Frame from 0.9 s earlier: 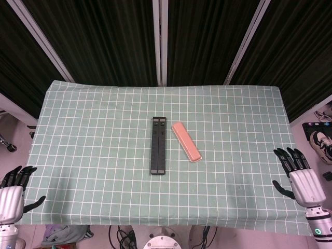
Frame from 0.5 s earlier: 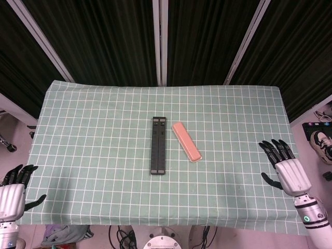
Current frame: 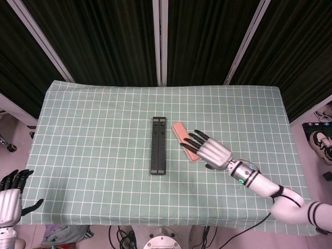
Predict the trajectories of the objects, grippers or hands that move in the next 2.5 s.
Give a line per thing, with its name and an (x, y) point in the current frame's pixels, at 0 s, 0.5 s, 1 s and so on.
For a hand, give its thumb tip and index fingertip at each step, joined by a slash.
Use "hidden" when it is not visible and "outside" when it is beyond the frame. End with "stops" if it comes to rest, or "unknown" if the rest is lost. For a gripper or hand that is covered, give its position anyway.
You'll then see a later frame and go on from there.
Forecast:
black folded laptop stand: (159, 146) (159, 146) (158, 146) (154, 144) (147, 143) (136, 143)
left robot hand: (43, 200)/(33, 171) (36, 205)/(25, 177) (34, 206)/(22, 178) stops
right robot hand: (206, 165)/(181, 144) (160, 163)/(141, 153) (159, 162)/(140, 153) (158, 160)/(142, 154) (154, 161)/(137, 153) (148, 165)/(129, 153)

